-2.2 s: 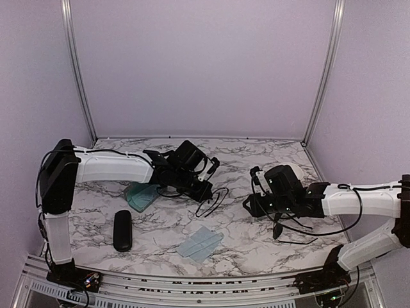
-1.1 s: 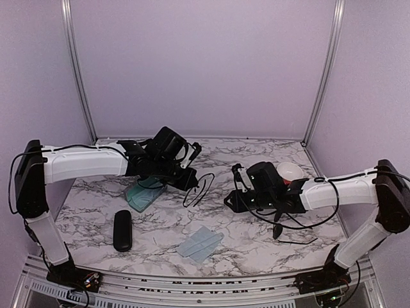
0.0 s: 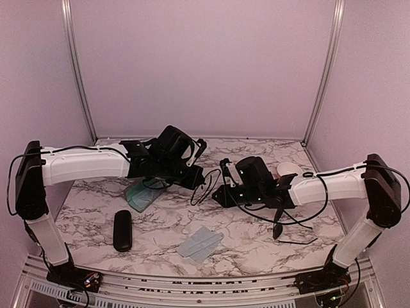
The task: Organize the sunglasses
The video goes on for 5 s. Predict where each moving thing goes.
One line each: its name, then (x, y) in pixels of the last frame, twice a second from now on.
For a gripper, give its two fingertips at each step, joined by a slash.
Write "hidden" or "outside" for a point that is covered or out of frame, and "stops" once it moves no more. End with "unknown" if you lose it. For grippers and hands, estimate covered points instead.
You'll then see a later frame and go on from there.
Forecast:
thin black-framed glasses: (206, 187) (189, 175) (166, 176) (158, 181) (160, 188) (160, 190) (158, 191) (155, 191) (150, 194) stops
robot's left gripper: (201, 181)/(202, 181) (185, 169)/(186, 169) (163, 169)/(164, 170) (147, 177)/(148, 178) (149, 185)/(149, 186) (148, 190)/(148, 191) (147, 190)/(149, 192) (147, 187)/(151, 191) (143, 169)/(149, 173) (112, 168)/(120, 170) (113, 180)/(120, 179)
robot's right gripper: (213, 196)/(216, 196) (230, 185)/(241, 183) (246, 185)/(257, 182) (250, 194)/(261, 191) (252, 195)/(263, 192) (253, 196)/(264, 193) (253, 196)/(264, 193) (253, 196)/(264, 193) (253, 196)/(264, 194) (239, 202)/(249, 199) (190, 205)/(198, 202)

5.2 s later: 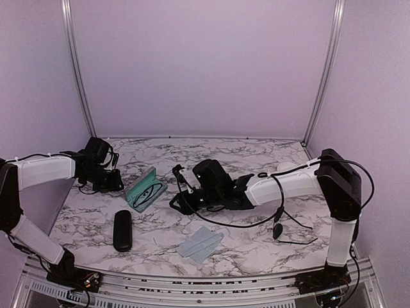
robot's left gripper: (116, 188)/(123, 187) (124, 198)/(129, 197) (129, 187)/(135, 186) (136, 182)/(140, 181) (139, 184)/(144, 184) (146, 190)/(150, 190) (144, 188)/(149, 188) (139, 188)/(143, 188) (138, 190)/(142, 190) (137, 190)/(142, 190) (127, 180)/(143, 181)
robot's right gripper: (170, 205)/(177, 202) (135, 206)/(138, 204) (166, 203)/(169, 202) (167, 200)/(169, 199) (163, 199)/(165, 198) (161, 198)/(163, 197) (162, 199)/(164, 199) (152, 186)/(155, 185) (156, 198)/(158, 198) (155, 199)/(157, 198) (149, 190)/(153, 189)

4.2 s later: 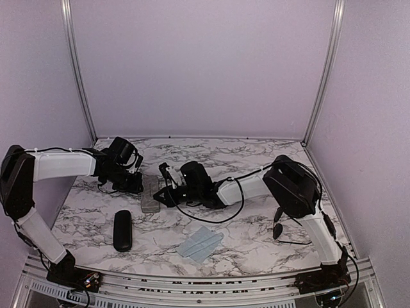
black glasses case with tan lining: (122, 230) (122, 230) (122, 230) (122, 230) (122, 230) (125, 229) (140, 220) (170, 203) (193, 199) (202, 202) (212, 184)
robot's left gripper: (138, 190)/(142, 190) (136, 188)/(141, 188) (116, 171)/(139, 171) (101, 197)/(125, 194) (103, 225)/(127, 220) (117, 230)/(131, 228) (136, 202)/(151, 206) (169, 181)/(178, 198) (188, 194)/(191, 214) (194, 194)/(196, 215) (186, 175)/(198, 207)
robot's right gripper: (156, 198)/(158, 198) (154, 198)/(156, 197) (148, 172)/(152, 171) (196, 191)/(204, 186) (216, 209)/(226, 203) (217, 210)/(227, 205) (221, 206)/(231, 200) (222, 195)/(231, 192) (205, 204)/(212, 202) (201, 208)/(205, 206) (208, 194)/(213, 191)

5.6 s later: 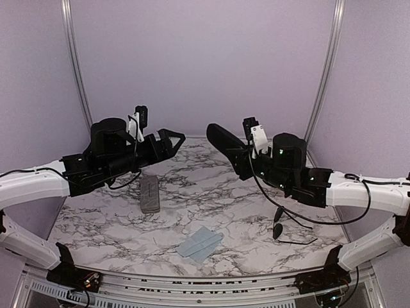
black glasses case with tan lining: (229, 144) (215, 136) (205, 137) (200, 140) (199, 142) (193, 154) (186, 167) (185, 174) (185, 179) (184, 185) (183, 188)
robot's left gripper: (165, 145)/(183, 137) (191, 150)/(196, 130) (195, 145)/(198, 126) (193, 150)/(197, 133) (192, 149)/(197, 132) (193, 149)/(196, 134) (182, 171)/(189, 162) (173, 181)/(182, 185) (182, 170)/(188, 185) (182, 182)/(184, 200) (183, 179)/(183, 196)
robot's right gripper: (227, 151)/(236, 148) (214, 148)/(224, 143) (203, 148)/(213, 143) (199, 153)/(209, 147) (198, 154)/(208, 148) (198, 156)/(209, 149) (204, 173)/(222, 163) (217, 197)/(227, 183) (222, 206)/(223, 189) (203, 204)/(204, 191) (184, 212)/(184, 198)

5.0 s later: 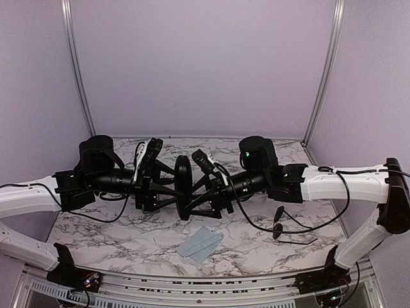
black glasses case with tan lining: (183, 187) (182, 187) (182, 185) (183, 185) (185, 189) (187, 189) (186, 184) (181, 173) (181, 172) (182, 179) (183, 193)
robot's left gripper: (183, 178)/(183, 196) (182, 179)/(182, 196) (182, 176)/(182, 192) (183, 176)/(181, 192) (184, 180)/(179, 197) (184, 185)/(176, 202) (183, 182)/(177, 199) (179, 167)/(180, 181) (180, 167)/(182, 180) (180, 170)/(181, 182) (184, 186)/(179, 199)
robot's right gripper: (186, 211)/(185, 198) (183, 212)/(182, 199) (181, 208)/(180, 195) (187, 207)/(183, 195) (194, 211)/(187, 199) (201, 213)/(190, 202) (223, 186)/(211, 170) (201, 183)/(201, 161) (184, 190)/(190, 172) (191, 187)/(193, 176) (205, 174)/(204, 167)

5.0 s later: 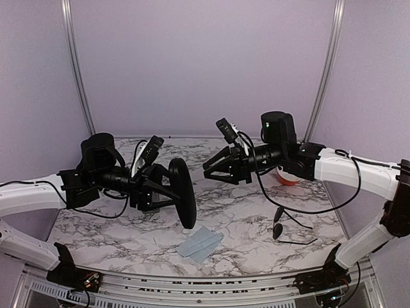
black glasses case with tan lining: (183, 193) (183, 186) (184, 184) (184, 185) (188, 192) (190, 198) (193, 189) (197, 175) (215, 202) (223, 204) (210, 200)
robot's left gripper: (184, 186)/(179, 199) (184, 179)/(182, 192) (183, 177)/(183, 189) (183, 179)/(183, 192) (184, 186)/(181, 198) (185, 191)/(177, 203) (183, 186)/(175, 196) (187, 173)/(188, 180) (207, 202)/(215, 199) (215, 204)/(222, 199) (194, 197)/(204, 186)
robot's right gripper: (205, 174)/(204, 167) (196, 185)/(192, 165) (179, 181)/(184, 162) (184, 180)/(184, 169) (195, 187)/(188, 176) (204, 191)/(189, 181) (213, 180)/(198, 167) (211, 170)/(215, 158) (237, 175)/(254, 168) (244, 183)/(262, 176) (239, 184)/(257, 178)

